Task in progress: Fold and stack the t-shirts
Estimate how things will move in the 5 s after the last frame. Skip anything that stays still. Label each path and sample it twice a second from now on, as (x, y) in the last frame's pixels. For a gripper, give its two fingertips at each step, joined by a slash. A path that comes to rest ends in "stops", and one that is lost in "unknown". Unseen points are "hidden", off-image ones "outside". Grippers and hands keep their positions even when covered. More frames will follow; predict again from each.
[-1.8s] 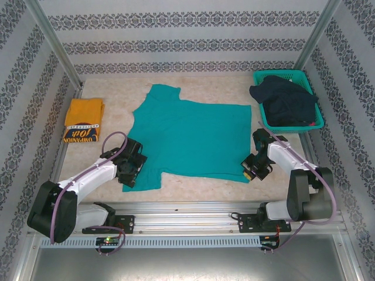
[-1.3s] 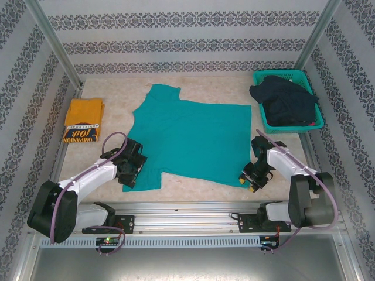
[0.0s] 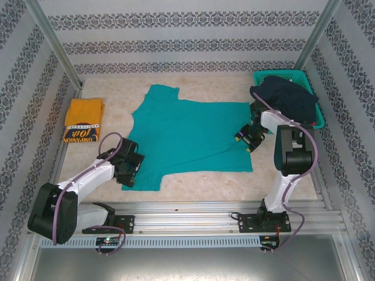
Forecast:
teal t-shirt: (184, 136) (185, 138) (185, 138) (185, 138) (185, 138) (185, 138) (186, 137) (187, 134) (188, 132) (187, 130) (187, 129)
robot's left gripper: (133, 180)/(141, 162) (128, 180)/(134, 167) (128, 184)/(133, 174) (132, 181)/(133, 177) (133, 177)/(133, 177) (133, 177)/(133, 177) (131, 178)/(131, 178) (126, 159)/(126, 159) (130, 142)/(130, 142) (132, 134)/(132, 134) (133, 133)/(133, 133)
robot's right gripper: (239, 141)/(247, 149) (239, 146)/(248, 154) (240, 158)/(249, 166) (243, 166)/(252, 175) (245, 171)/(251, 178) (249, 180)/(252, 184) (252, 180)/(252, 180) (256, 171)/(256, 171) (255, 157)/(255, 157) (254, 147)/(254, 147) (251, 138)/(251, 139)

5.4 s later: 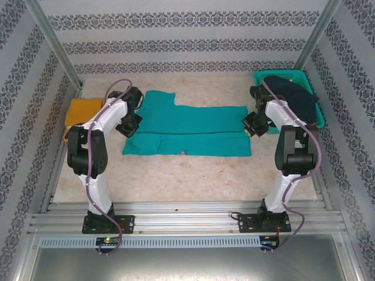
teal t-shirt: (186, 128) (187, 127) (187, 126) (187, 126) (187, 126) (187, 126) (187, 126) (187, 126) (185, 134) (182, 146) (182, 146)
robot's left gripper: (131, 134)/(131, 134) (133, 134)/(133, 134) (129, 139)/(138, 129) (136, 154)/(143, 142) (140, 148)/(145, 138) (142, 148)/(146, 140) (142, 142)/(146, 134) (142, 137)/(150, 123) (142, 147)/(150, 133) (135, 157)/(146, 142) (137, 123)/(144, 114)
robot's right gripper: (248, 134)/(248, 134) (248, 129)/(248, 129) (240, 124)/(249, 133) (221, 127)/(233, 133) (222, 127)/(233, 133) (225, 126)/(237, 132) (228, 124)/(239, 131) (224, 125)/(235, 131) (223, 135)/(234, 141) (225, 149)/(237, 154) (222, 130)/(234, 135)

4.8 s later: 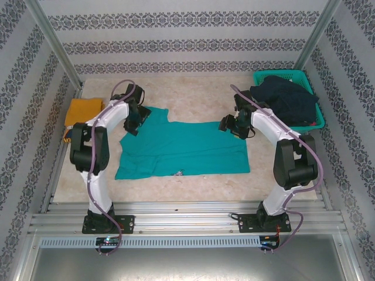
robot's left gripper: (137, 132)/(146, 118) (138, 118)/(143, 111) (139, 123)/(143, 116) (141, 119)/(142, 119) (141, 115)/(141, 115) (140, 119)/(140, 119) (140, 120)/(140, 120) (141, 118)/(141, 118) (138, 115)/(138, 115) (132, 125)/(132, 125) (127, 138)/(127, 138)
robot's right gripper: (222, 130)/(234, 136) (223, 128)/(235, 133) (225, 123)/(236, 129) (227, 119)/(238, 126) (230, 116)/(239, 122) (236, 119)/(243, 123) (237, 120)/(242, 123) (240, 122)/(240, 122) (242, 123)/(242, 123) (243, 130)/(243, 130) (243, 135)/(243, 135)

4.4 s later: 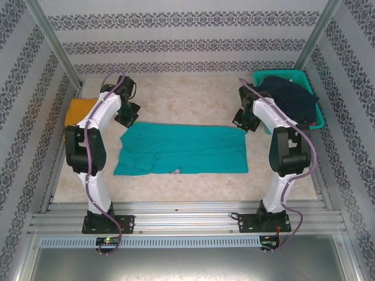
teal t-shirt: (181, 149) (180, 153) (179, 156) (179, 159) (178, 160) (177, 162) (177, 163) (177, 163) (177, 163) (178, 155) (181, 143)
robot's left gripper: (133, 123)/(133, 122) (128, 135)/(128, 135) (125, 146)/(125, 146) (124, 154)/(124, 153) (124, 158)/(124, 158) (125, 172)/(125, 172) (126, 176)/(126, 176) (126, 177)/(127, 177) (122, 168)/(129, 159) (130, 156)/(133, 153) (144, 116)/(150, 111)
robot's right gripper: (243, 129)/(243, 129) (242, 133)/(242, 133) (243, 140)/(243, 140) (242, 146)/(242, 146) (243, 153)/(243, 153) (241, 156)/(241, 156) (240, 153)/(240, 153) (241, 153)/(241, 154) (231, 144)/(242, 149) (225, 152)/(233, 154) (212, 163)/(221, 163)

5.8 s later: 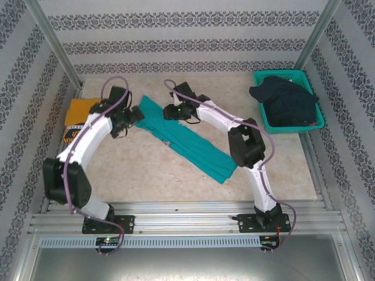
teal t-shirt: (182, 141) (182, 140) (203, 132) (210, 137) (211, 138) (196, 140) stops
robot's left gripper: (120, 130)/(139, 118) (112, 145)/(132, 134) (152, 131)/(171, 133) (214, 144)/(219, 162) (218, 162)/(218, 180) (191, 163)/(193, 181) (191, 155)/(196, 174) (158, 133)/(173, 139) (142, 131)/(159, 130) (135, 137)/(151, 132) (135, 140)/(151, 134)
robot's right gripper: (166, 116)/(175, 116) (153, 117)/(161, 119) (185, 102)/(193, 106) (195, 107)/(204, 111) (197, 108)/(205, 112) (196, 107)/(204, 111) (194, 104)/(205, 107) (193, 130)/(206, 126) (174, 185)/(178, 171) (180, 192)/(181, 182) (181, 184)/(181, 184)

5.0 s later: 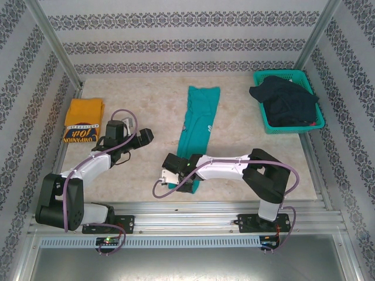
teal t-shirt: (195, 139) (198, 134) (199, 128) (199, 123) (199, 121) (198, 117) (198, 114) (198, 114) (198, 114) (198, 124) (197, 138)
robot's left gripper: (135, 140)/(151, 134) (137, 132)/(154, 135) (146, 130)/(157, 146) (147, 136)/(157, 152) (149, 138)/(158, 154) (150, 139)/(159, 155) (151, 139)/(159, 155) (149, 137)/(160, 151) (145, 132)/(159, 142) (141, 133)/(156, 141) (137, 135)/(154, 139)
robot's right gripper: (181, 184)/(182, 184) (191, 174)/(191, 173) (196, 147)/(196, 146) (196, 127)/(196, 127) (197, 125)/(198, 125) (195, 119)/(196, 118) (193, 117)/(194, 116) (195, 116)/(203, 105) (189, 125)/(197, 120) (193, 145)/(201, 140) (191, 162)/(196, 151)

